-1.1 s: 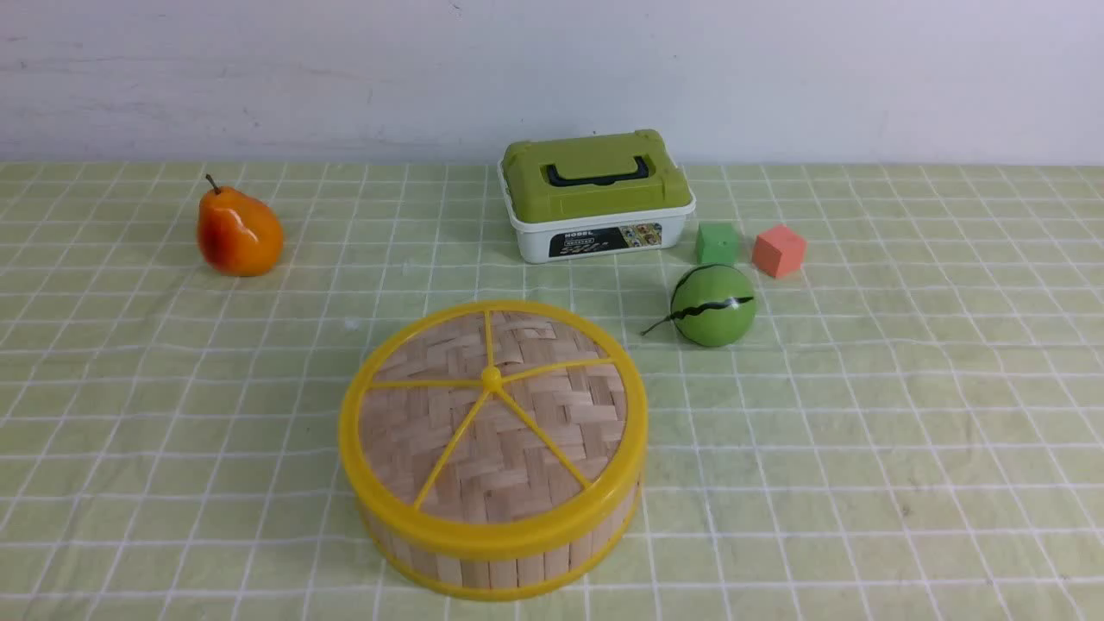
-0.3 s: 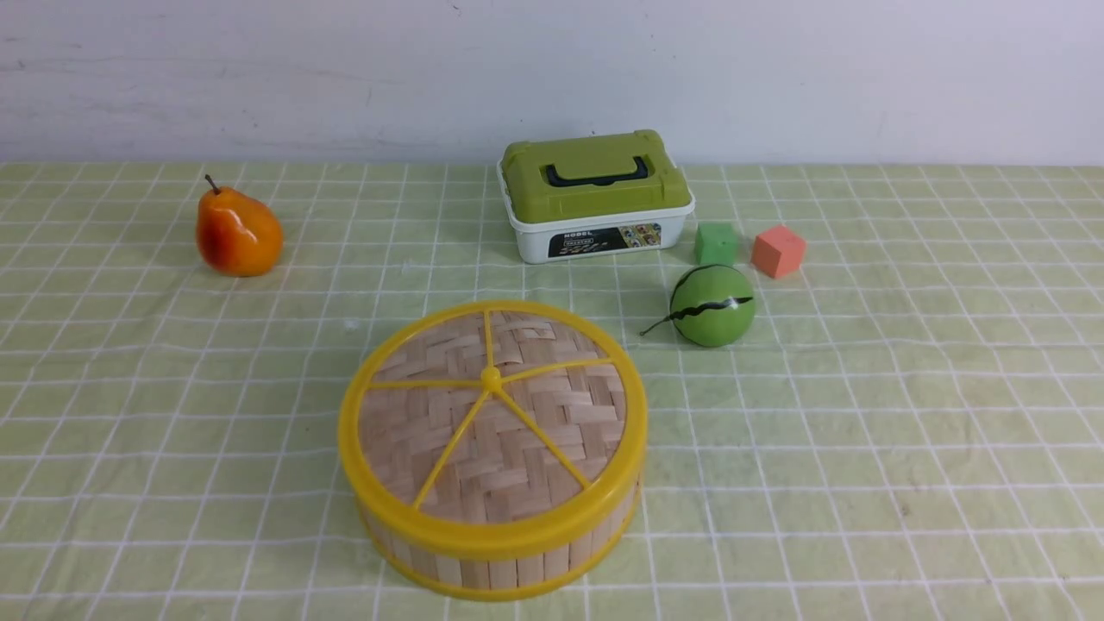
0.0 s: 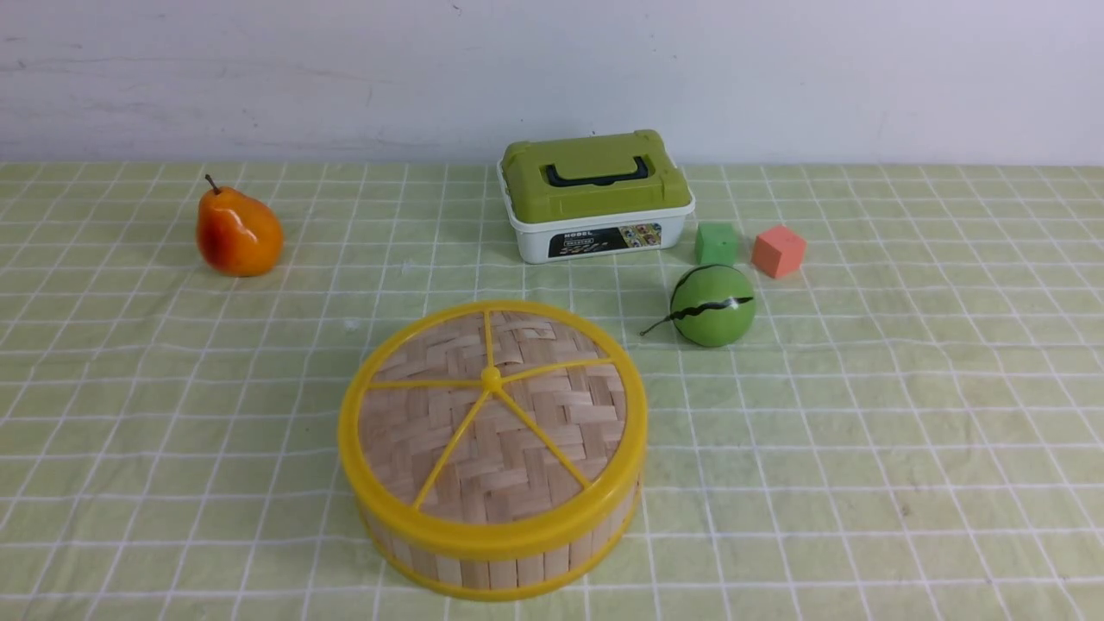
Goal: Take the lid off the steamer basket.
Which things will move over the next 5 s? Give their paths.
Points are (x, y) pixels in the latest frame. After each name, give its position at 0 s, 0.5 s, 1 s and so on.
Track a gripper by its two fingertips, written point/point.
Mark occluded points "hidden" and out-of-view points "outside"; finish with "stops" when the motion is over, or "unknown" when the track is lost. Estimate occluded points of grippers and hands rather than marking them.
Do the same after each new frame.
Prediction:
woven bamboo lid with yellow rim: (493, 423) (493, 423) (493, 423) (493, 423) (493, 423) (493, 423) (493, 423) (493, 423) (658, 350) (851, 289) (845, 450)
robot's right gripper: outside outside outside outside outside (676, 334)/(681, 327) (474, 392)/(518, 345) (480, 388)/(495, 372) (495, 342)/(504, 332) (870, 250)/(884, 242) (831, 410)/(850, 403)

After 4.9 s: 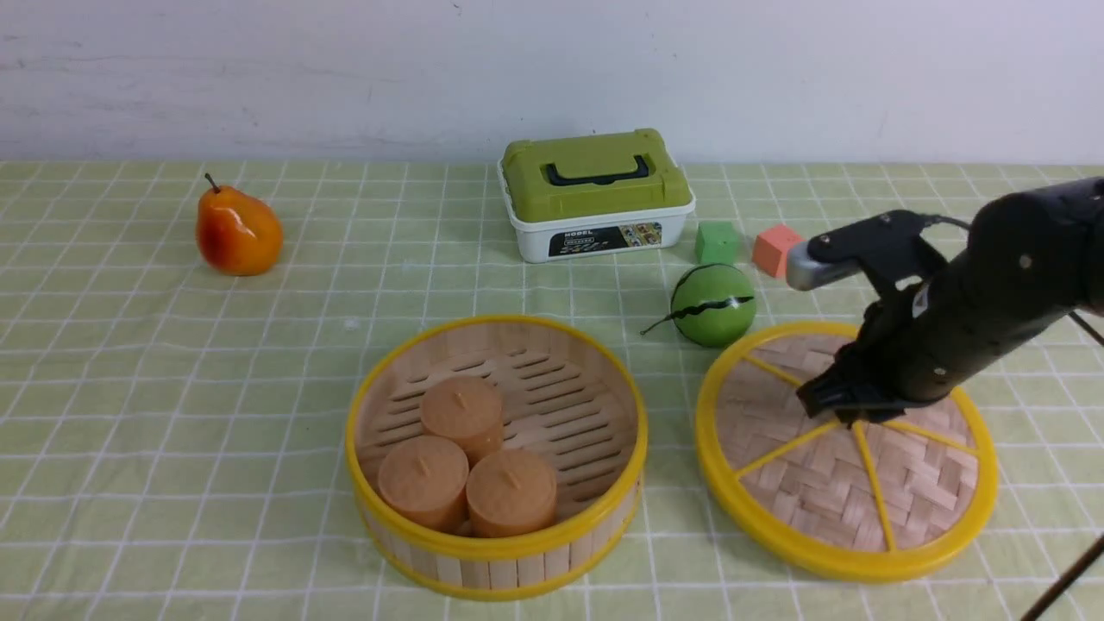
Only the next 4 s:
robot's right gripper: (843, 403)/(857, 397) (868, 276)/(921, 259) outside outside outside outside outside stops

